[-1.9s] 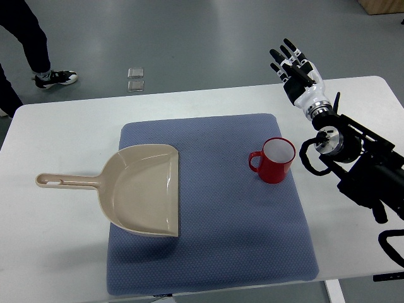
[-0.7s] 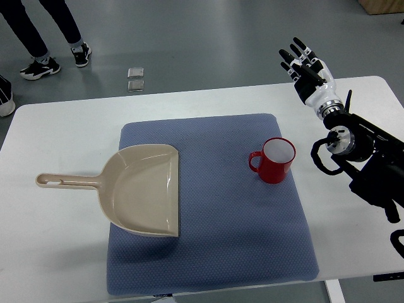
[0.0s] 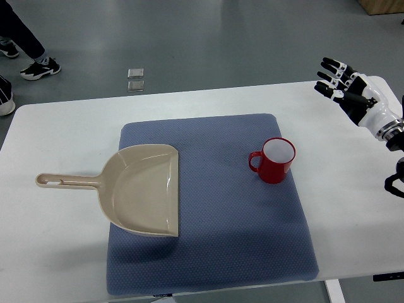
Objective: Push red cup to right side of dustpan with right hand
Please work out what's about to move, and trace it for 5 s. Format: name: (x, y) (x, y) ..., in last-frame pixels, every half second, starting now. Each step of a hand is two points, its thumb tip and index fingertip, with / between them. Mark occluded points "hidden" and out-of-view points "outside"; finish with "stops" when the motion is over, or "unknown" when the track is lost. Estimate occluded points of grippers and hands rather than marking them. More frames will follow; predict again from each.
right robot hand: (316, 87)/(324, 59) (300, 128)/(300, 89) (287, 146)/(287, 109) (276, 155)/(277, 117) (271, 160)/(273, 122) (270, 162)/(272, 124) (267, 165)/(270, 127) (266, 166)/(269, 128) (265, 166)/(269, 128) (261, 168)/(265, 129) (259, 168)/(263, 131)

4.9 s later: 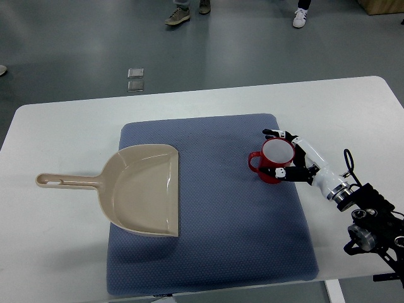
red cup: (274, 160) (274, 160) (271, 161) (270, 162) (270, 162) (270, 160) (261, 160) (252, 162) (240, 165) (228, 169) (213, 173)
right robot hand: (259, 169)/(263, 131) (258, 168)/(263, 131) (256, 168)/(260, 132) (254, 169)/(259, 132) (254, 166)/(259, 130) (253, 165)/(260, 131) (246, 162)/(253, 129) (236, 165)/(243, 131) (226, 167)/(232, 133) (215, 172)/(220, 137) (202, 175)/(208, 140)

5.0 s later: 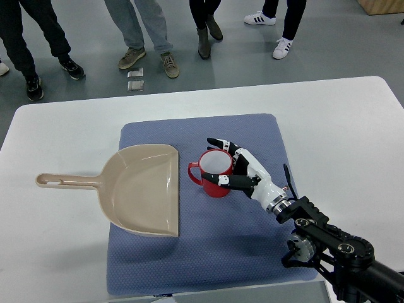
red cup: (213, 173) (207, 176) (204, 178) (206, 178) (207, 178) (206, 179) (205, 179) (200, 183) (192, 189) (188, 191) (189, 192)
right robot hand: (202, 175)/(208, 140) (196, 178)/(200, 142) (193, 179)/(197, 142) (195, 175)/(200, 139) (195, 175)/(201, 139) (194, 178)/(199, 143) (192, 181)/(196, 145) (187, 187)/(190, 150) (181, 194)/(182, 156) (178, 198)/(178, 159) (179, 189)/(178, 150)

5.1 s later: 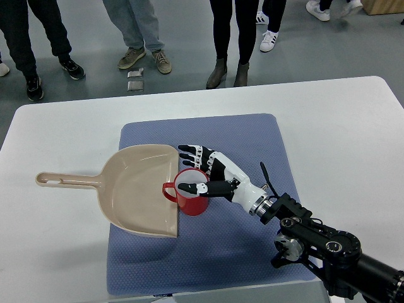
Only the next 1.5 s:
right robot hand: (179, 186)/(179, 147) (219, 119)/(225, 88) (261, 81)/(267, 54) (288, 82)/(287, 56)

